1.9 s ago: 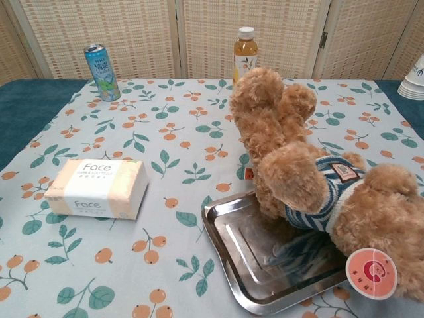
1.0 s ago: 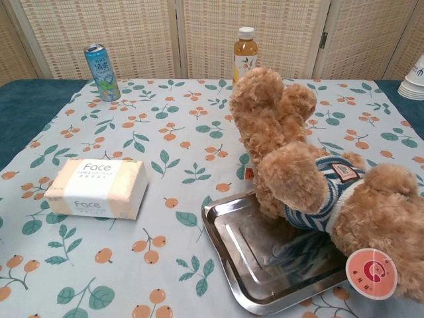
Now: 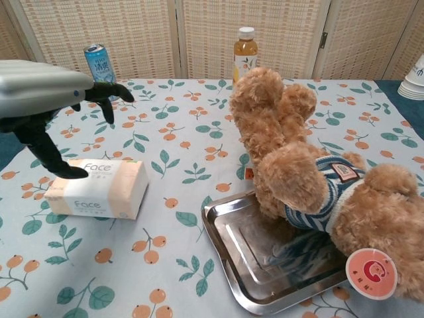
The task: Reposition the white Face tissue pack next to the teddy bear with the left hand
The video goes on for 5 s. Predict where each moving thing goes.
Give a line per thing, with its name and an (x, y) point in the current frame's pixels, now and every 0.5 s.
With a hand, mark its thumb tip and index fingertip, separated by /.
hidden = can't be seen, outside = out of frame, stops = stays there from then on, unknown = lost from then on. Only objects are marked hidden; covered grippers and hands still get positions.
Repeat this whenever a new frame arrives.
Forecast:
white Face tissue pack: (97, 188) (97, 188) (97, 188) (95, 190) (99, 162) (120, 112) (133, 72) (125, 87) (118, 105) (111, 127) (104, 145)
left robot hand: (86, 174)/(132, 100) (107, 184)/(155, 112) (111, 204)/(149, 138) (107, 209)/(138, 159) (110, 178)/(134, 131) (130, 121)/(135, 68) (136, 70)/(118, 21) (122, 82)/(100, 41) (115, 105)/(94, 62) (108, 127)/(89, 86) (101, 146)/(84, 107)

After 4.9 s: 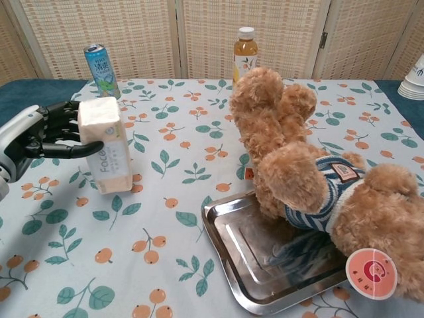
white Face tissue pack: (105, 144) (99, 150) (97, 154) stops
left robot hand: (102, 145)/(85, 106) (95, 150)/(78, 112) (93, 158)/(76, 115) (92, 166)/(76, 110) (80, 154)/(62, 91) (71, 104)/(51, 33) (59, 106)/(66, 39) (53, 136)/(84, 76) (60, 147)/(92, 90) (69, 152)/(96, 95) (77, 152)/(100, 98)

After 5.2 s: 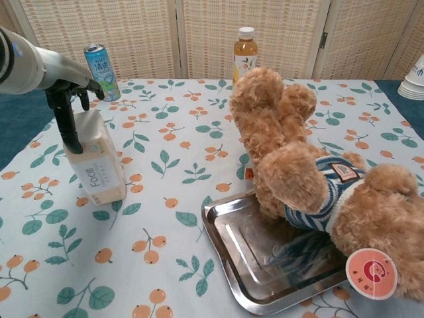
white Face tissue pack: (95, 157) (95, 157) (95, 140) (111, 102) (128, 56) (141, 90) (154, 115) (170, 129) (166, 135) (160, 142) (156, 149)
left robot hand: (79, 152)/(102, 98) (86, 152)/(106, 103) (86, 134)/(100, 101) (100, 96)/(106, 61) (104, 57)/(99, 20) (113, 99)/(108, 63) (127, 125)/(121, 90) (146, 139)/(138, 106) (144, 146)/(137, 113) (138, 154)/(132, 121) (132, 163)/(128, 131)

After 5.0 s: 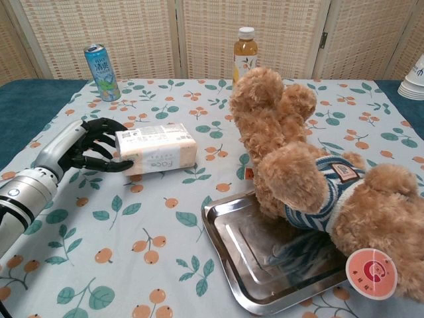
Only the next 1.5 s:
left robot hand: (132, 163)/(128, 131) (128, 157)/(113, 101) (123, 144)/(109, 87) outside

